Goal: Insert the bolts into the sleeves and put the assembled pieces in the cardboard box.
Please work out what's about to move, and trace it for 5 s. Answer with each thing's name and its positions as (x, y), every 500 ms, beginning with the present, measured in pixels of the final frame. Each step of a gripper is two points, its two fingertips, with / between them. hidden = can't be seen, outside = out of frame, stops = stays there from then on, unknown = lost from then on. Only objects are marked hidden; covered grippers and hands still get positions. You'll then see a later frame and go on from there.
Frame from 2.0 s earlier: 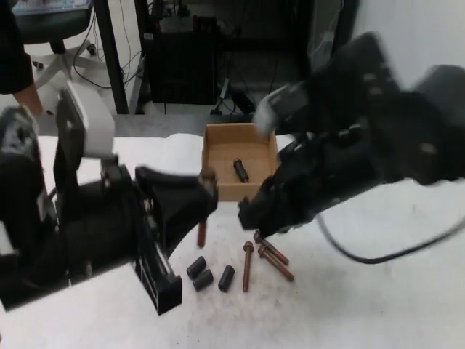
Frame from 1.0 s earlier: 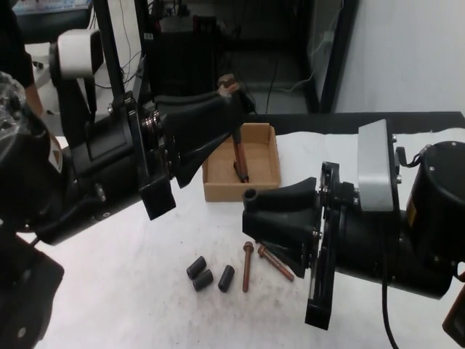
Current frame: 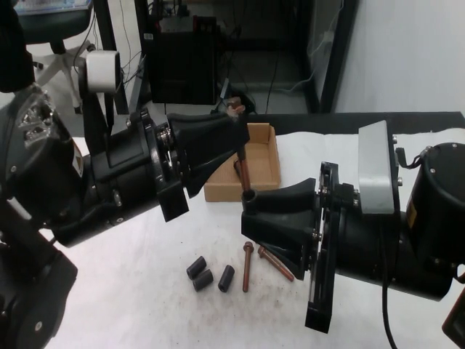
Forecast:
rusty bolt: (241, 147) (248, 150) (255, 154) (263, 159) (275, 164) (281, 130) (275, 104) (259, 112) (248, 142) (244, 159) (242, 161)
black sleeve: (249, 203) (254, 191) (259, 178) (264, 166) (274, 150) (280, 117) (273, 95) (257, 105) (246, 135) (243, 151) (240, 156)
left gripper: (245, 127)/(235, 118) (251, 133)/(241, 123) (257, 139)/(247, 129) (262, 146)/(253, 134) (257, 146)/(249, 133) (216, 103)/(202, 98) (184, 134)/(168, 128) (166, 203)/(151, 190) (164, 215)/(149, 202) (169, 221)/(153, 206) (190, 234)/(182, 223)
right gripper: (244, 217)/(254, 197) (249, 204)/(259, 185) (253, 190)/(263, 173) (259, 177)/(269, 160) (268, 162)/(277, 144) (272, 127)/(282, 112) (266, 101)/(275, 91) (253, 108)/(261, 102) (243, 138)/(251, 133) (241, 134)/(256, 132) (264, 110)/(277, 104)

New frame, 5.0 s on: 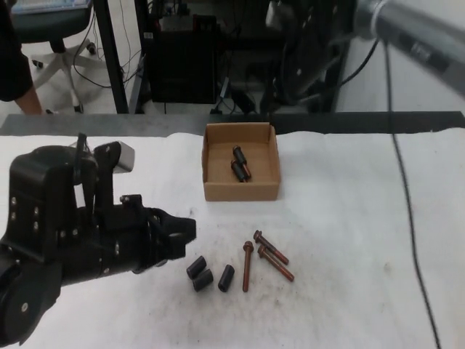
rusty bolt: (247, 267) (247, 267) (247, 267) (247, 267) (247, 267) (247, 267) (246, 266) (244, 265) (247, 241) (216, 168) (185, 190)
left gripper: (190, 234)/(182, 223) (216, 254)/(211, 245) (249, 239)/(236, 234) (256, 243)/(241, 237) (259, 255)/(240, 250) (261, 257)/(243, 251) (257, 262)/(241, 257) (252, 262)/(244, 259) (255, 236)/(248, 233) (223, 154)/(215, 150) (192, 173)/(184, 168)
right gripper: (264, 110)/(277, 104) (324, 112)/(336, 104) (401, 212)/(410, 192) (411, 238)/(414, 225) (410, 238)/(414, 224) (410, 237)/(413, 223) (410, 237)/(413, 223) (409, 237)/(413, 223) (409, 237)/(413, 223) (396, 225)/(398, 212) (345, 228)/(350, 220)

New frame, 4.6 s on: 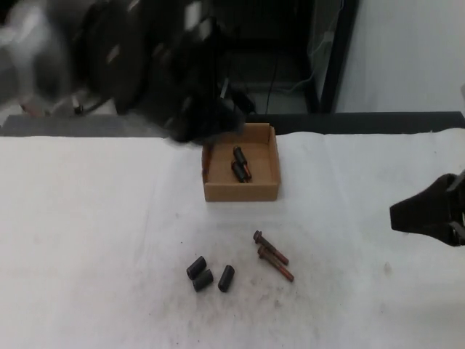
rusty bolt: (209, 151) (179, 200) (149, 249) (132, 278) (132, 278) (132, 278) (132, 278) (132, 278) (132, 275) stops
black sleeve: (226, 278) (226, 278) (226, 278) (226, 278) (226, 278) (226, 278) (226, 278) (230, 279) hidden hidden (262, 296)
left gripper: (215, 135)/(206, 131) (187, 183)/(178, 178) (158, 230)/(149, 225) (141, 259)/(132, 253) (142, 260)/(133, 254) (142, 260)/(133, 254) (142, 260)/(133, 254) (142, 260)/(133, 254) (142, 257)/(133, 252) stops
right gripper: (392, 222)/(395, 209) (333, 229)/(339, 223) (273, 236)/(284, 237) (226, 254)/(242, 263) (219, 265)/(239, 277) (218, 263)/(238, 276) (218, 262)/(238, 277) (223, 271)/(239, 279) (240, 283)/(259, 289) (245, 291)/(269, 301) (233, 266)/(257, 280)

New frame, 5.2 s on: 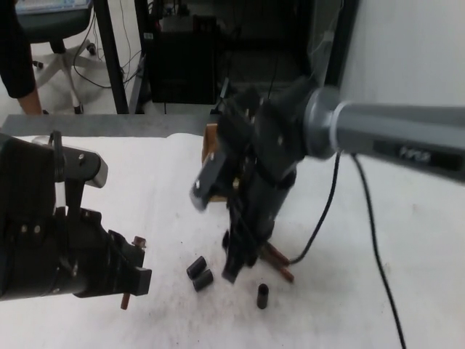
rusty bolt: (132, 273) (132, 272) (132, 272) (133, 271) (133, 270) (133, 268) (134, 267) (134, 267) (134, 267) (149, 215) (187, 127)
black sleeve: (262, 296) hidden hidden hidden (247, 293) (247, 293) (247, 293) (247, 293) (248, 292) (248, 262) (247, 212)
left gripper: (142, 255)/(134, 249) (142, 254)/(134, 249) (142, 254)/(134, 249) (143, 254)/(134, 248) (143, 253)/(134, 247) (143, 251)/(134, 245) (143, 250)/(134, 244) (143, 250)/(134, 244) (143, 250)/(134, 244) (156, 202)/(147, 195) (188, 110)/(179, 103)
right gripper: (226, 248)/(248, 262) (252, 278)/(277, 296) (259, 288)/(276, 304) (257, 281)/(275, 298) (252, 269)/(274, 288) (249, 270)/(261, 293) (248, 276)/(250, 302) (249, 281)/(244, 305) (250, 284)/(245, 300) (251, 256)/(244, 268) (245, 215)/(247, 209)

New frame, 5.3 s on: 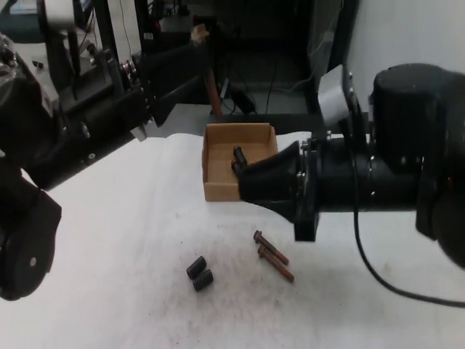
rusty bolt: (209, 73) (215, 78) (214, 76) (210, 64) (209, 61) (212, 72) (211, 77) (208, 77) (208, 77) (208, 80) (207, 85)
black sleeve: (246, 182) (238, 141) (239, 114) (229, 122) (223, 126) (223, 124) (223, 122) (224, 119) (224, 118) (225, 120) (226, 126)
left gripper: (208, 55)/(198, 47) (213, 60)/(203, 51) (213, 58)/(203, 49) (208, 46)/(198, 38) (206, 43)/(197, 36) (211, 55)/(201, 47) (214, 63)/(200, 55) (218, 69)/(196, 61) (236, 69)/(212, 62) (244, 65)/(220, 58) (244, 59)/(220, 53)
right gripper: (242, 190)/(248, 174) (233, 152)/(242, 135) (234, 126)/(243, 108) (224, 134)/(233, 116) (218, 137)/(228, 120) (218, 135)/(228, 118) (218, 133)/(228, 115) (219, 129)/(229, 112) (219, 128)/(229, 110) (220, 131)/(230, 113) (221, 136)/(231, 119)

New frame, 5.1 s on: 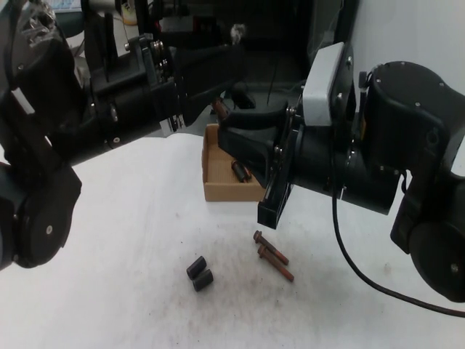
rusty bolt: (207, 87) (209, 78) (220, 50) (226, 43) (235, 53) (243, 54) (243, 67) (242, 83) (241, 100) (244, 101) (248, 103)
black sleeve: (226, 127) (226, 116) (233, 88) (237, 74) (239, 75) (242, 75) (242, 77) (241, 82) (240, 87) (243, 90) (246, 93)
left gripper: (243, 58)/(219, 52) (243, 58)/(219, 52) (241, 47)/(217, 42) (240, 41)/(217, 37) (242, 32)/(227, 27) (246, 31)/(238, 24) (248, 61)/(238, 45) (238, 44)/(222, 32) (227, 15)/(203, 9) (194, 70)/(172, 62) (162, 125)/(141, 115)
right gripper: (221, 137)/(231, 120) (221, 126)/(231, 109) (227, 98)/(238, 81) (230, 84)/(242, 67) (232, 85)/(244, 69) (234, 85)/(247, 70) (234, 87)/(247, 72) (234, 92)/(246, 77) (234, 98)/(246, 82) (237, 99)/(248, 86) (241, 99)/(250, 89)

